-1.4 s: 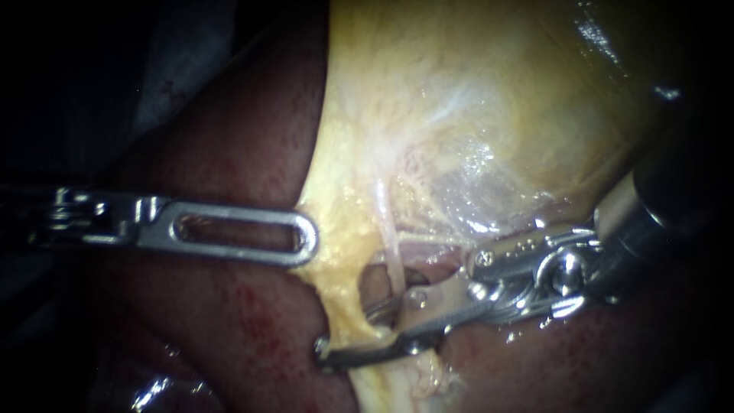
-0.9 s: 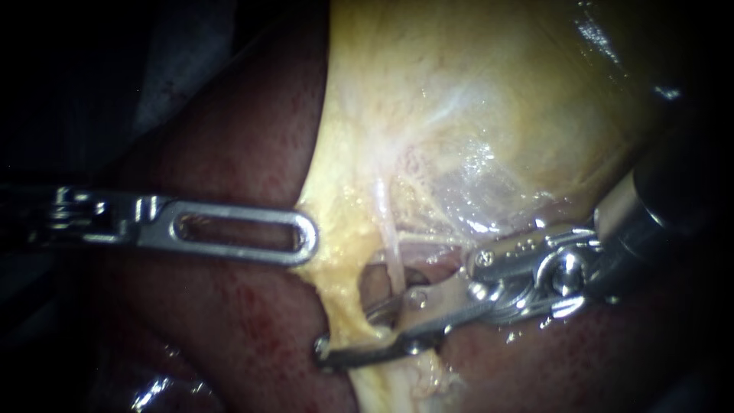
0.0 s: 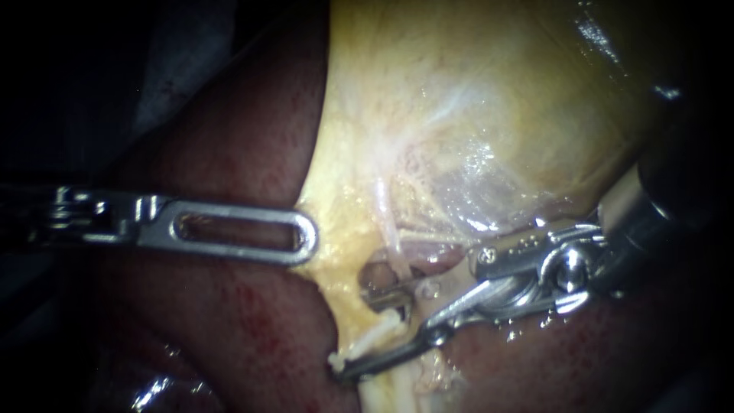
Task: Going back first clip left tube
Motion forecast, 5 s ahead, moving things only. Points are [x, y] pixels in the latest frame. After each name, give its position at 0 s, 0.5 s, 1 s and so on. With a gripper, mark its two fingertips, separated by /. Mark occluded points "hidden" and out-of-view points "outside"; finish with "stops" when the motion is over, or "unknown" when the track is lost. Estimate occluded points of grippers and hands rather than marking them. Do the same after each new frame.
white surgical clip: [365, 340] [369, 338] [374, 337] [378, 335] [394, 326] [354, 339] [356, 331] [374, 316] [384, 316] [381, 322] [347, 335]
yellow tube (cystic duct): [357, 325] [360, 324] [364, 323] [368, 322] [380, 319] [348, 326] [351, 324] [368, 320] [376, 318] [373, 319] [342, 324]
right gripper: [338, 375]/[331, 310] [344, 376]/[334, 304] [350, 377]/[337, 299] [356, 377]/[339, 294] [374, 370]/[354, 288] [328, 379]/[318, 301] [328, 371]/[322, 291] [345, 357]/[339, 276] [357, 356]/[349, 274] [352, 362]/[347, 279] [315, 374]/[319, 292]

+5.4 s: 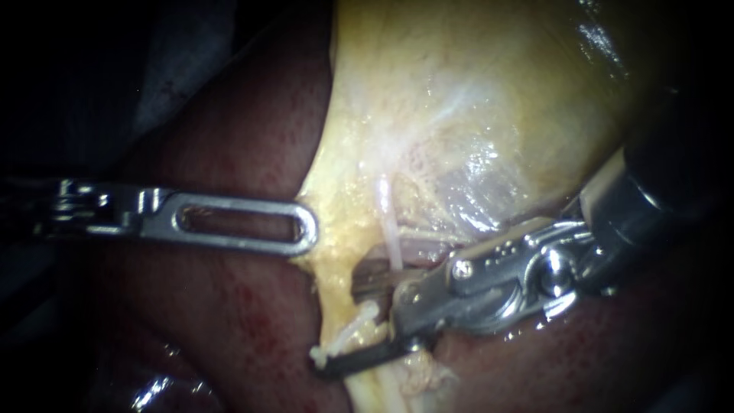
white surgical clip: [345, 332] [362, 328] [341, 331] [322, 336] [317, 344] [317, 349] [341, 338] [350, 338] [358, 337] stops
yellow tube (cystic duct): [341, 322] [356, 319] [339, 321] [325, 322] [319, 325] [318, 327] [336, 325] [343, 325] [353, 324] stops
right gripper: [315, 374]/[319, 290] [336, 371]/[328, 288] [314, 372]/[310, 291] [294, 376]/[292, 297] [286, 384]/[283, 305] [278, 392]/[272, 313] [271, 398]/[260, 322] [279, 396]/[272, 320] [313, 369]/[304, 293] [374, 349]/[369, 267] [443, 323]/[437, 238]

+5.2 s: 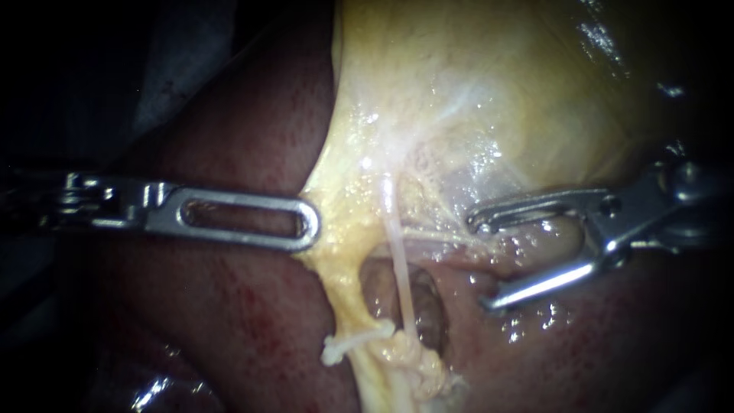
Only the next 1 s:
white surgical clip: [358, 341] [364, 345] [380, 363]
yellow tube (cystic duct): [356, 322] [361, 326] [381, 333]
thin pink tube (cystic artery): [400, 263] [406, 264] [424, 268]
left gripper: [319, 225]/[314, 232] [329, 231]/[325, 237] [375, 248]/[370, 255]
right gripper: [484, 304]/[468, 220] [500, 285]/[484, 197] [500, 285]/[483, 198]

